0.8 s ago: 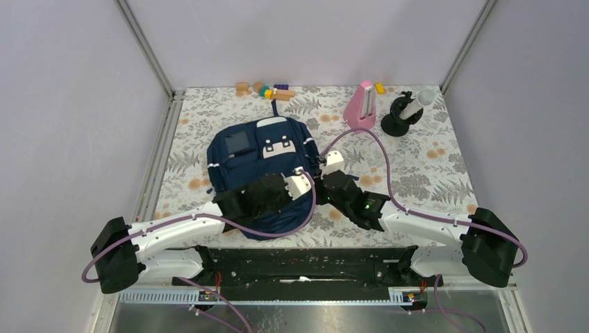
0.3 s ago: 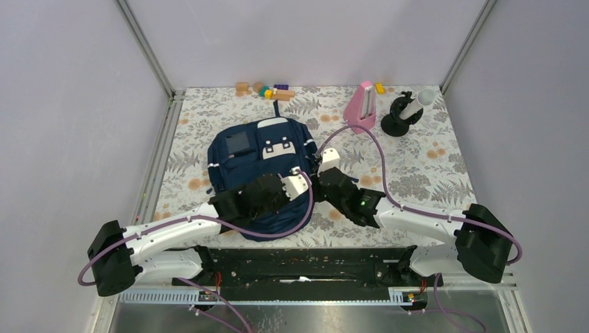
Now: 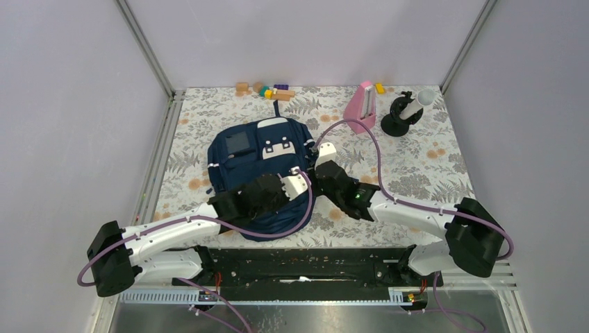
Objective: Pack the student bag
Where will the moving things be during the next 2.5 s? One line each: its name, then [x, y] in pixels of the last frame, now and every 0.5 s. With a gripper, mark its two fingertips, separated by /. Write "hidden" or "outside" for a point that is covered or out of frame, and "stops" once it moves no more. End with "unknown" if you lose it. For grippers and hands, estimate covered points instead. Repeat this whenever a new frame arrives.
robot's left gripper: [285, 191]/[286, 192] [284, 191]/[284, 191] [275, 181]/[291, 200] [250, 165]/[275, 175] [193, 152]/[224, 147] [162, 159]/[195, 148]
robot's right gripper: [309, 178]/[309, 177] [304, 174]/[305, 174] [303, 174]/[323, 167] [323, 169]/[348, 163] [383, 153]/[411, 158] [400, 157]/[429, 161]

